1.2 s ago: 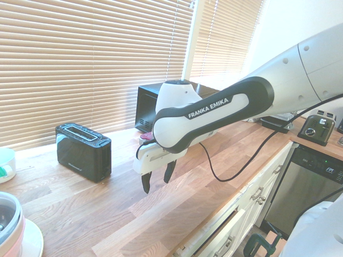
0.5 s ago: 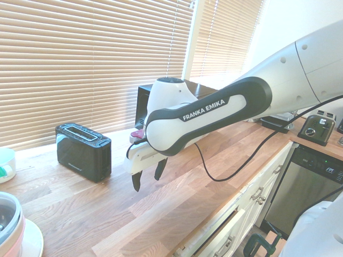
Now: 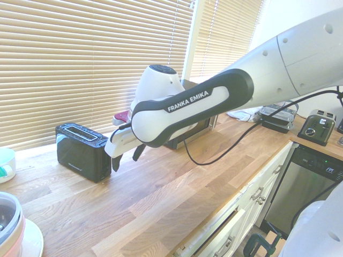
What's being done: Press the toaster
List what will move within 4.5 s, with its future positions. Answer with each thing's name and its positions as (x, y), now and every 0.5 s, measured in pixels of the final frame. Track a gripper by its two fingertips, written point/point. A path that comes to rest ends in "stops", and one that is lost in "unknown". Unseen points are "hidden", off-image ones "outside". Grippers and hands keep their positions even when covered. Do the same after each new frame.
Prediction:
black toaster lever: (107, 149) (107, 149) (107, 149) (107, 149) (107, 149) (107, 149) (107, 149) (107, 151) (106, 154) (106, 157)
robot gripper: (116, 172)/(135, 161) (108, 162)/(126, 153) (101, 153)/(117, 145) (97, 146)/(110, 140) (101, 144)/(107, 142) (104, 142)/(106, 141) (106, 142)/(108, 141) (107, 146)/(108, 145) (106, 150)/(107, 149) (105, 154)/(106, 153)

